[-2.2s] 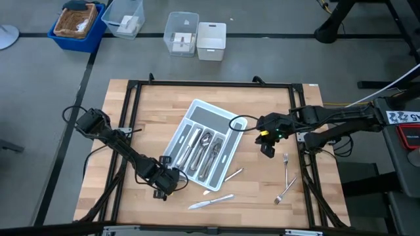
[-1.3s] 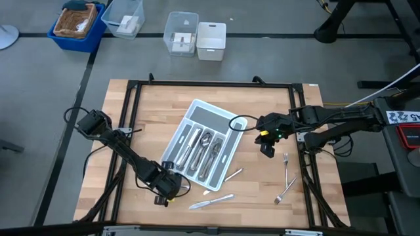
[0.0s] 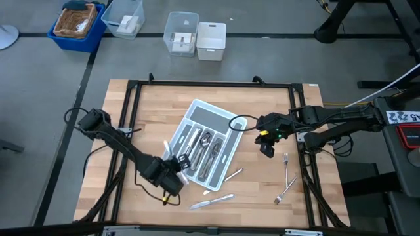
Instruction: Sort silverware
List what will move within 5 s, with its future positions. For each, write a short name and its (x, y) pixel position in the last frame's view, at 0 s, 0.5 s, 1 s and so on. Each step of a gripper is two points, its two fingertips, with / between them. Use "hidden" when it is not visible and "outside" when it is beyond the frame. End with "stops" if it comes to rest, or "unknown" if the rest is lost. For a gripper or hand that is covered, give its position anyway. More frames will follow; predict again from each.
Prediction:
silver table knife: (177, 163) (182, 146) (185, 147) (187, 148) stops
robot's left gripper: (179, 165)/(178, 166) (185, 148)/(183, 148) (191, 145)/(189, 145) (189, 151)/(188, 151) (187, 152)/(185, 152) (190, 149)/(188, 149) (189, 148)/(188, 150) (184, 177)/(183, 179) (184, 183)/(183, 185) stops
robot's right gripper: (255, 143)/(256, 141) (255, 143)/(256, 140) (255, 140)/(256, 138) (254, 140)/(255, 138) (249, 139)/(250, 137) (244, 144)/(244, 142) (240, 169)/(240, 166) (235, 177)/(235, 175) (233, 181)/(232, 174) (229, 182)/(228, 176) (233, 187)/(232, 184)

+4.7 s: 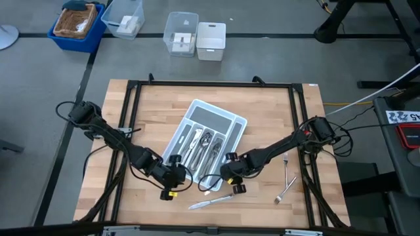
silver table knife: (223, 181) (228, 185) (231, 189) (234, 192) (234, 193) (233, 193) (232, 193) (232, 193) (234, 194) (237, 198) (237, 197)
robot's right gripper: (230, 182)/(228, 177) (235, 189)/(234, 186) (240, 193)/(240, 190) (243, 196)/(243, 193) (241, 195)/(240, 192) (241, 199)/(240, 193) (240, 197)/(240, 192) (241, 195)/(241, 193) (242, 197)/(242, 195) (245, 201)/(245, 200) (244, 202)/(245, 200)

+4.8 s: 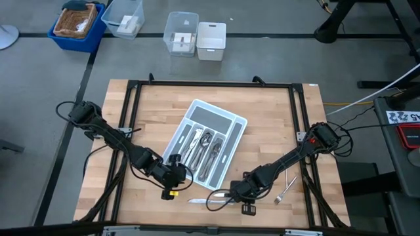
silver table knife: (237, 197) (237, 197) (237, 197) (236, 197) (235, 195) (234, 194) (237, 196) (237, 202) (234, 202) (220, 208) (199, 180)
robot's left gripper: (185, 180)/(185, 182) (185, 180)/(185, 182) (185, 180)/(184, 182) (185, 180)/(184, 182) (185, 180)/(184, 182) (185, 180)/(184, 182) (185, 180)/(184, 182) (185, 180)/(185, 182) (182, 177)/(181, 179) (175, 170)/(174, 172) (172, 166)/(172, 168)
robot's right gripper: (245, 201)/(245, 200) (242, 205)/(242, 202) (240, 201)/(241, 196) (240, 200)/(241, 195) (241, 192)/(242, 188) (243, 190)/(243, 188) (244, 195)/(245, 194) (240, 203)/(241, 201) (237, 205)/(238, 203) (223, 211)/(223, 209) (199, 185)/(199, 184)

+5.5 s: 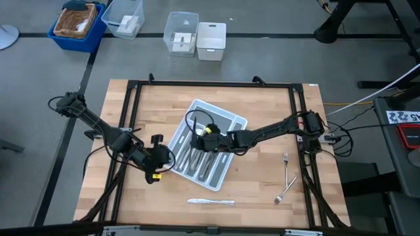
robot's right gripper: (191, 144)/(193, 144) (192, 143)/(193, 143) (192, 144)/(193, 145) (190, 146)/(193, 147) (179, 150)/(181, 151) (171, 162)/(172, 160) (187, 190)/(187, 186) (221, 207)/(220, 202) (216, 214)/(215, 208) (213, 213)/(212, 204) (211, 205)/(212, 197)

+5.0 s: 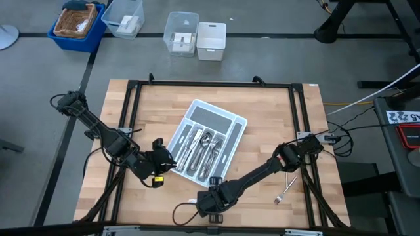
silver table knife: (211, 201) (211, 201) (211, 201) (207, 208) (193, 202) (181, 192) (175, 186) (197, 169) (215, 151) (209, 138) (188, 134)
robot's left gripper: (177, 164)/(177, 166) (177, 164)/(177, 166) (176, 164)/(176, 167) (175, 167)/(175, 169) (164, 167)/(164, 169) (151, 162)/(151, 164) (149, 159)/(149, 161) (150, 157)/(150, 159) (151, 155)/(151, 157) stops
robot's right gripper: (211, 205)/(212, 197) (215, 205)/(215, 198) (216, 204)/(216, 203) (211, 209)/(211, 208) (198, 204)/(199, 202) (183, 192)/(184, 191) (176, 188)/(177, 188) (194, 167)/(195, 166) (224, 157)/(225, 156) (211, 135)/(212, 135) (188, 133)/(189, 133)

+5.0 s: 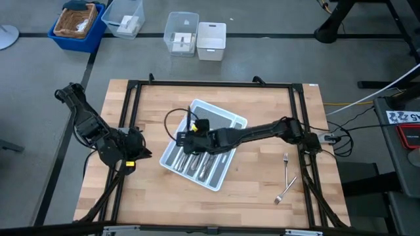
silver table knife: (188, 134) (190, 141) (190, 145) (189, 147) stops
robot's left gripper: (152, 154)/(152, 156) (152, 154)/(152, 156) (153, 152)/(153, 154) (153, 152)/(153, 154) (153, 152)/(153, 154) (155, 154)/(155, 155) (174, 161)/(174, 164) (193, 156)/(193, 158) stops
robot's right gripper: (188, 133)/(189, 133) (191, 142)/(193, 142) (192, 143)/(193, 143) (188, 148)/(190, 149) (186, 150)/(190, 152) (195, 151)/(200, 150) (248, 155)/(254, 153) (279, 170)/(286, 170) (286, 169)/(292, 168) (283, 170)/(289, 169) (281, 171)/(281, 171)

